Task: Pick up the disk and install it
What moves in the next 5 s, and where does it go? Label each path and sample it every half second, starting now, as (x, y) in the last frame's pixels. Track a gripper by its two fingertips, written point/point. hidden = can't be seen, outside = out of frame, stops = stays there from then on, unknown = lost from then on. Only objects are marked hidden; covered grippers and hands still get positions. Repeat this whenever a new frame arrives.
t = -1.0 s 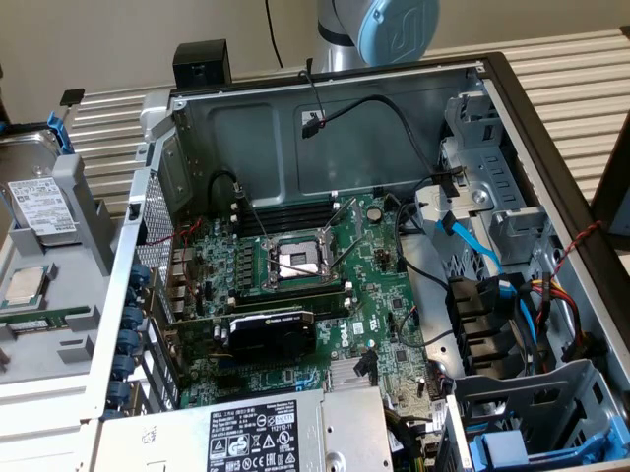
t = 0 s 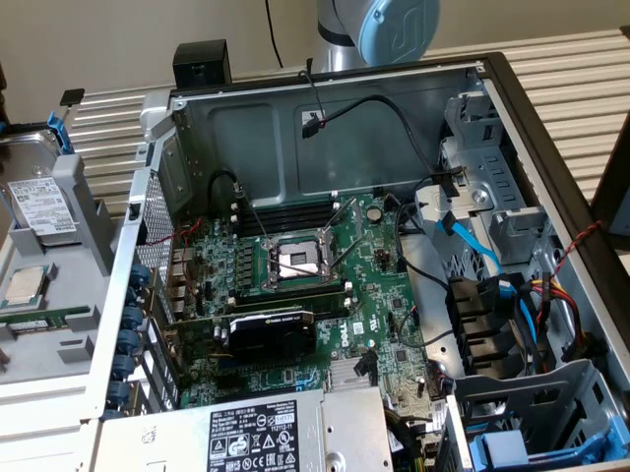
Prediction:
black robot gripper: (0, 177)/(2, 141) (1, 177)/(3, 141) (2, 177)/(4, 141) (3, 178)/(5, 141) (4, 178)/(6, 141) (4, 178)/(7, 141) (5, 178)/(8, 141) (5, 178)/(8, 142) (5, 178)/(8, 148) (6, 179)/(10, 157) (6, 179)/(10, 161)

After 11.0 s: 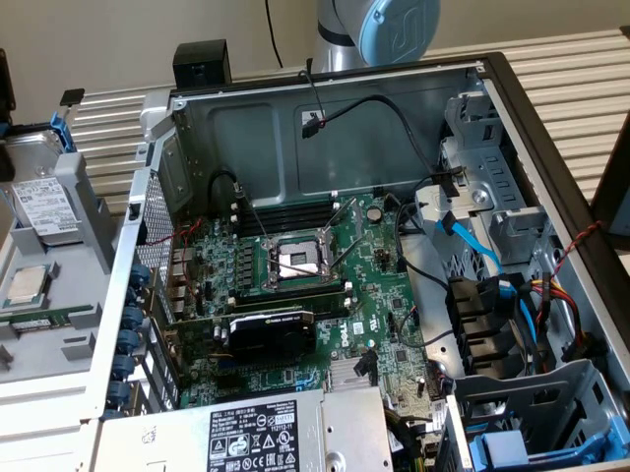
hard disk in blue caddy: (39, 186) (39, 186) (39, 186) (39, 185) (36, 182) (33, 174) (29, 163) (23, 148) (17, 131) (12, 111) (7, 89)
black robot gripper: (8, 180)/(12, 163) (8, 180)/(12, 163) (8, 180)/(12, 163) (7, 180)/(11, 163) (5, 176)/(9, 159) (2, 167)/(5, 150) (0, 161)/(3, 145) outside outside outside outside

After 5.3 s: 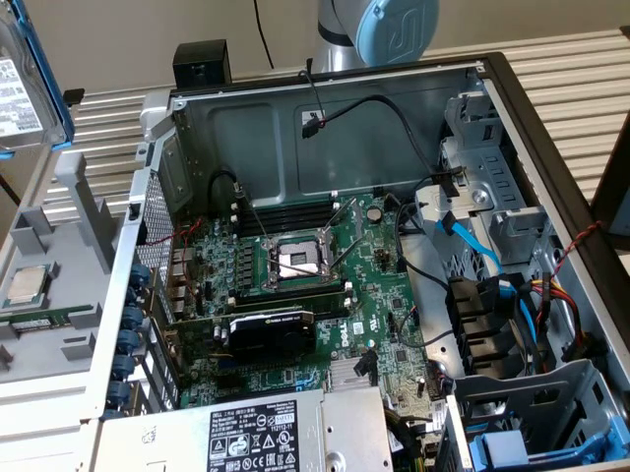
hard disk in blue caddy: (5, 76) (3, 55) (3, 37) (4, 21) (7, 11) (13, 7) (20, 5) (32, 4) (45, 3) (61, 2) (75, 2)

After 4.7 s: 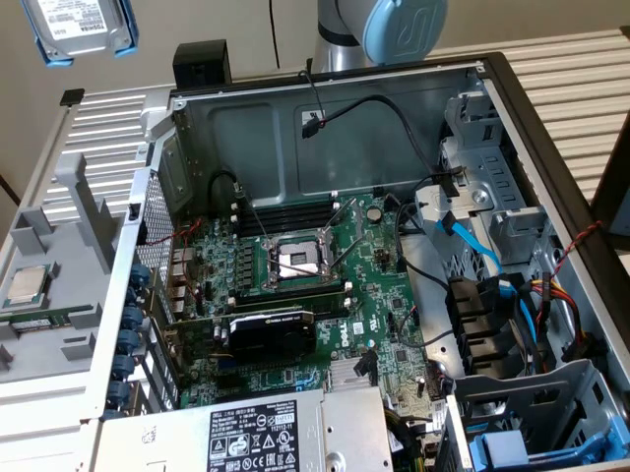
hard disk in blue caddy: (68, 2) (80, 1) (92, 1) (105, 1) (117, 0) (129, 0) (139, 0) (147, 1) (158, 1) (172, 2) (182, 2)

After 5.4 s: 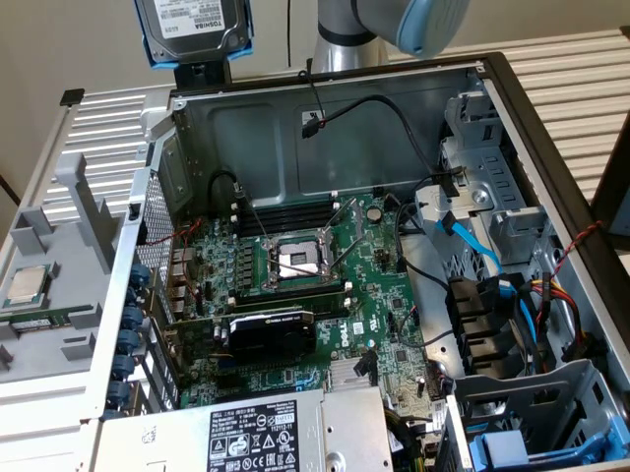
hard disk in blue caddy: (188, 2) (192, 3) (197, 5) (203, 7) (210, 11) (220, 13) (231, 13) (246, 11) (266, 9) (290, 7) (317, 6)

